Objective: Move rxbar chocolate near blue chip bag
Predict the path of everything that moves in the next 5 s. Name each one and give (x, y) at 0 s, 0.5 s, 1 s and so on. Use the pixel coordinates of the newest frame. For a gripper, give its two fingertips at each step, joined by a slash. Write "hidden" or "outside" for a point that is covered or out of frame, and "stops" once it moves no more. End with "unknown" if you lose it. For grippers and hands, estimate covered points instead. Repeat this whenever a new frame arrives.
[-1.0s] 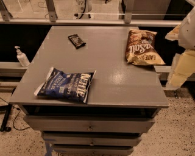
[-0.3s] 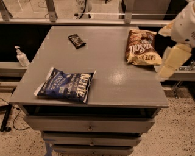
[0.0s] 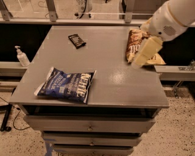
black rxbar chocolate bar: (77, 41) (77, 41) (77, 41) (77, 41) (77, 41) (77, 41) (77, 41) (77, 41) (76, 41) (79, 40) (82, 40)
robot gripper with yellow fingers: (140, 27)/(134, 66) (127, 25)/(118, 58) (122, 23)/(108, 53) (105, 24)/(90, 49) (89, 25)/(73, 46) (85, 27)/(69, 45) (81, 31)/(69, 45) (78, 36)/(70, 45) (74, 41)/(72, 46) (78, 38)/(77, 42) (81, 36)/(82, 39)

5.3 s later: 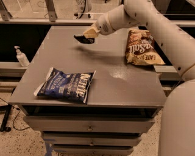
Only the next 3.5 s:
black rxbar chocolate bar: (84, 39) (90, 52) (95, 64) (100, 70) (101, 74) (102, 76) stops
robot gripper with yellow fingers: (83, 34)/(85, 37) (90, 48)/(92, 51) (96, 62)/(98, 66) (101, 68)/(103, 71) (102, 71)/(104, 74) (104, 69)/(107, 78) (115, 59)/(119, 80) (125, 49)/(130, 81)

